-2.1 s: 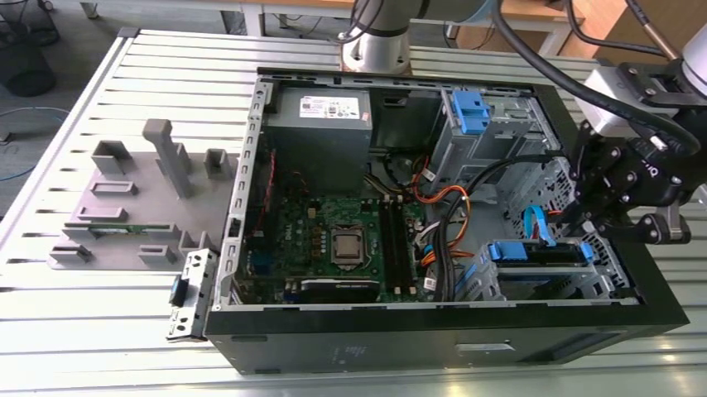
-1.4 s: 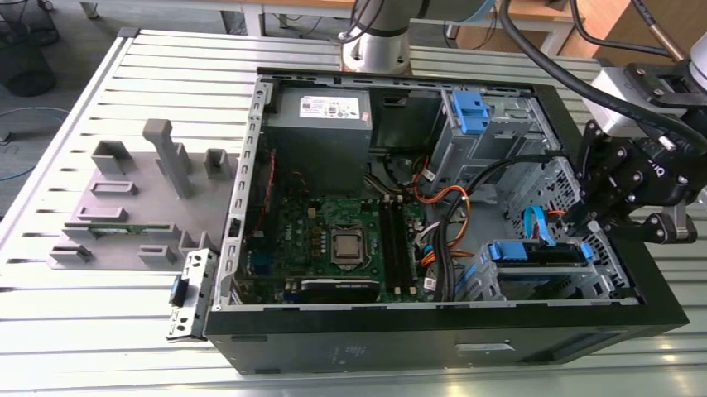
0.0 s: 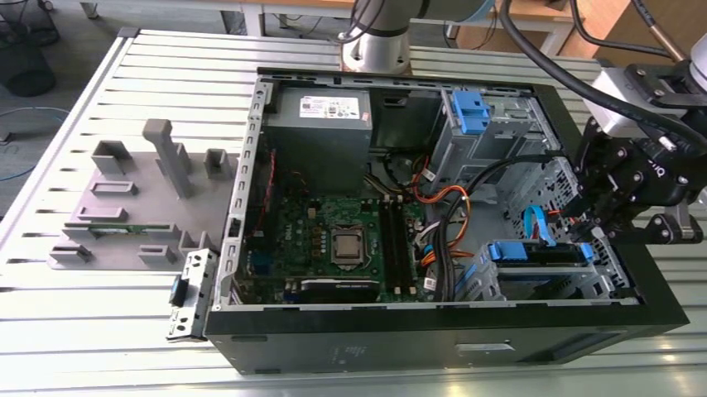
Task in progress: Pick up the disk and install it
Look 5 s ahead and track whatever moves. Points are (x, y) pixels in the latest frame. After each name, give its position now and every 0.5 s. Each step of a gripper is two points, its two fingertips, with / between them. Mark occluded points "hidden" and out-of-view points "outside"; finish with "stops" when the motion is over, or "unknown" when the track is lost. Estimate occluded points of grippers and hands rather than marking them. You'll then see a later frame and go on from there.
gripper: (571, 214)/(582, 237) (576, 214)/(587, 236) (581, 215)/(592, 237) (583, 216)/(594, 238) (581, 220)/(593, 242) (582, 221)/(593, 242) (582, 222)/(592, 241) (586, 229)/(589, 235) stops

